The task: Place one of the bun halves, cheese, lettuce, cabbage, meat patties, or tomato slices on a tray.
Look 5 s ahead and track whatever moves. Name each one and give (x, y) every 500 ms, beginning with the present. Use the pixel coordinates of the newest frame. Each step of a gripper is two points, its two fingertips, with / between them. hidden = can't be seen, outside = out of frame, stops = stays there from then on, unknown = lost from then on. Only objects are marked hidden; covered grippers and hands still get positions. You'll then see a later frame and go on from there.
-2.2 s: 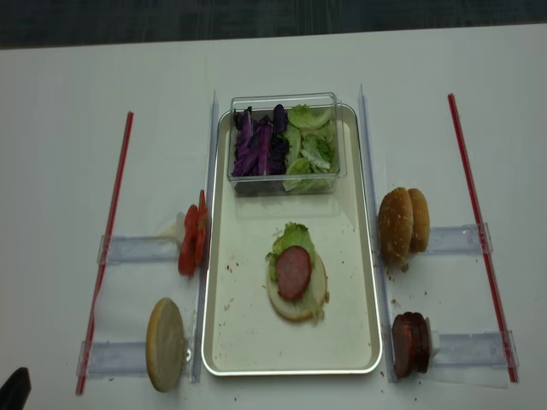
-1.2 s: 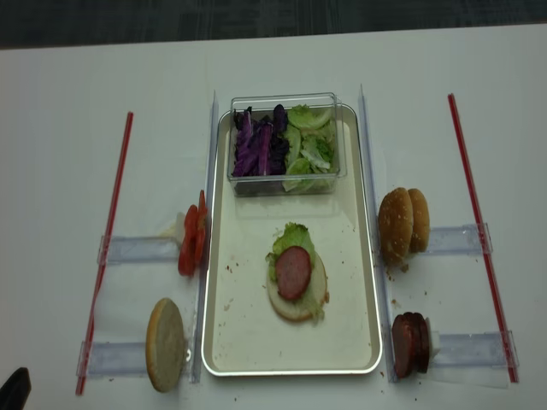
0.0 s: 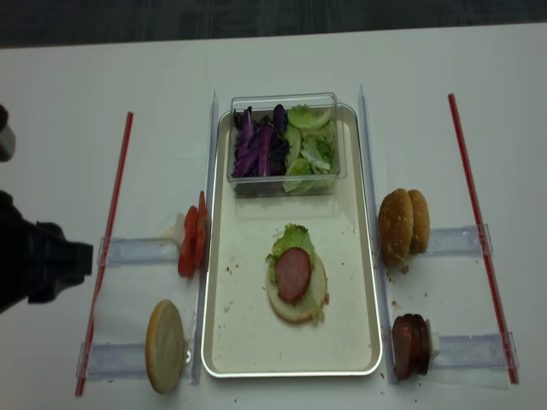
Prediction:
black gripper: (46, 290)/(81, 280) (75, 193)/(107, 189) (100, 119)/(130, 115) (135, 116)/(163, 115) (170, 114)/(196, 115) (202, 115)/(226, 118) (223, 133)/(246, 133) (245, 150)/(266, 148) (258, 156)/(270, 154) (262, 153)/(269, 152) (266, 148)/(273, 147)

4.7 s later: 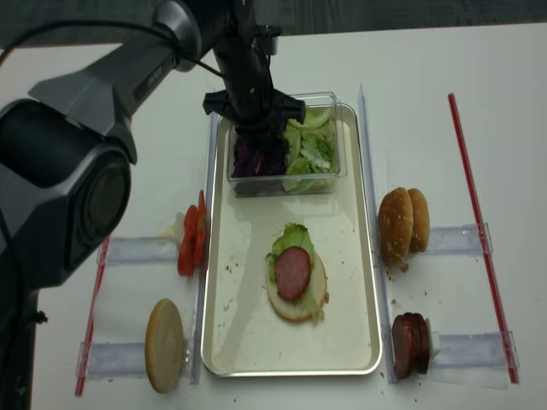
purple cabbage strip: (264, 150) (269, 146) (273, 141) (273, 164) (278, 220) (288, 259) (294, 268) stops
black gripper: (262, 151)/(269, 150) (268, 147)/(275, 146) (273, 142)/(280, 141) (274, 166)/(282, 165) (279, 223)/(287, 223) (290, 261)/(298, 261) (296, 271)/(303, 271) stops

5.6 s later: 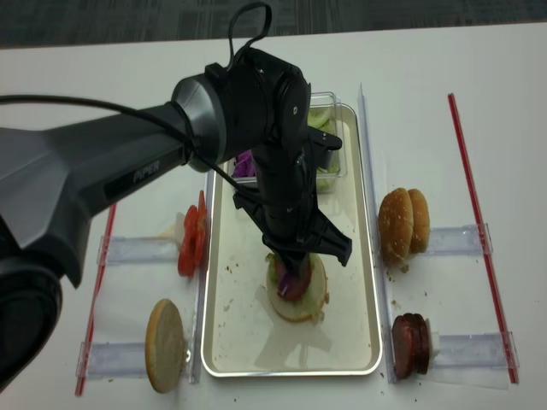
black gripper: (291, 275)/(299, 276) (284, 274)/(308, 282) (279, 266)/(312, 281) (274, 235)/(311, 252) (248, 182)/(287, 191) (202, 145)/(241, 146) (147, 124)/(183, 123) (117, 126)/(156, 125) (85, 142)/(129, 142) (41, 249)/(89, 242) (6, 330)/(49, 325)

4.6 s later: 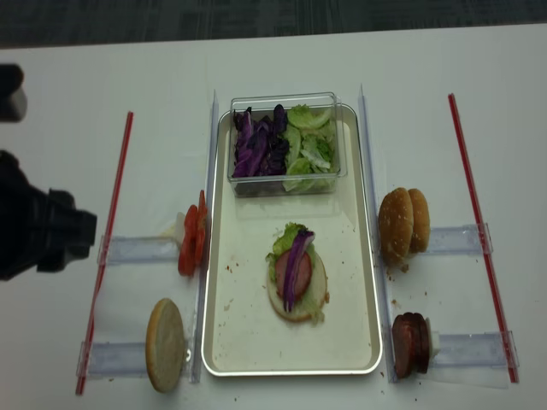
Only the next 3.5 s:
black gripper: (36, 263)/(84, 255) (1, 339)/(44, 334) (0, 367)/(37, 372) (0, 370)/(41, 373) (0, 372)/(45, 375) (0, 368)/(41, 372) stops

